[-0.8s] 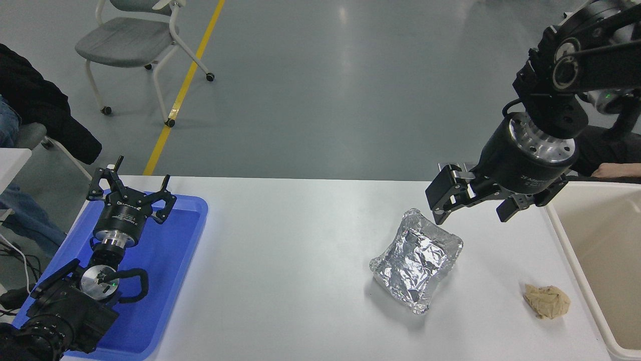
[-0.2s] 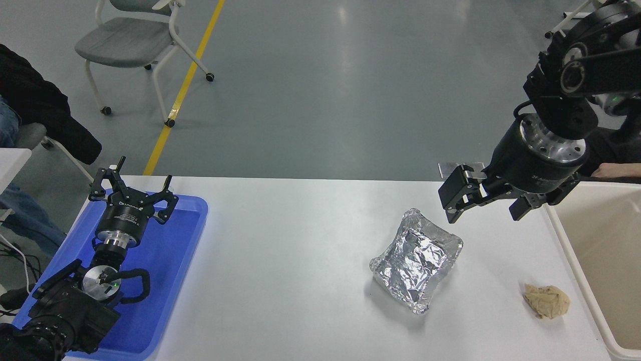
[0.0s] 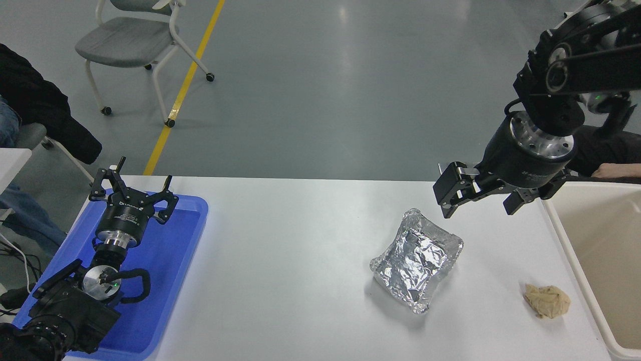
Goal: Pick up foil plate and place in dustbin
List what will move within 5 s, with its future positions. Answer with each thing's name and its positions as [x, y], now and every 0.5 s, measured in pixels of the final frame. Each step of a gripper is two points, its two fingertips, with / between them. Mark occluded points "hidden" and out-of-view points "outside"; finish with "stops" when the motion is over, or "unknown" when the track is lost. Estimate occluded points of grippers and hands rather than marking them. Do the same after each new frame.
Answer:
crumpled foil plate: [417, 261] [417, 261] [417, 261] [417, 261] [414, 259] [406, 255] [406, 256] [434, 220] [455, 183] [494, 164] [608, 173]
robot's right gripper: [451, 210]/[508, 208] [445, 208]/[496, 211] [434, 223]/[477, 234] [434, 248]/[473, 262] [426, 266]/[456, 279] [428, 273]/[428, 273] [436, 260]/[436, 260] [465, 220]/[465, 220] [493, 173]/[493, 173] [528, 157]/[528, 157] outside

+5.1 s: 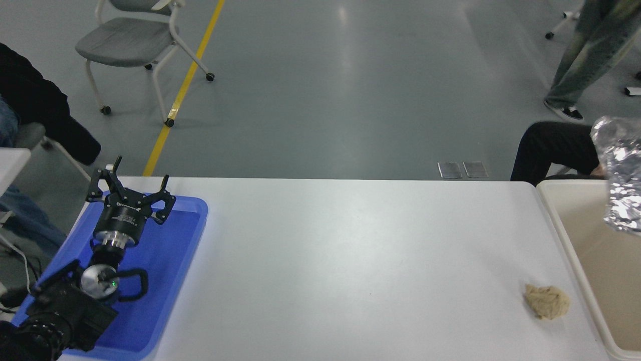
crumpled foil plate: [640, 176] [640, 206] [639, 229] [630, 243] [625, 261] hidden hidden hidden hidden hidden hidden
robot's right gripper: outside outside outside outside outside [591, 229]/[627, 259] [536, 208]/[578, 224] [480, 199]/[524, 203] [429, 206]/[475, 205] [430, 196]/[479, 187] [438, 194]/[490, 184]

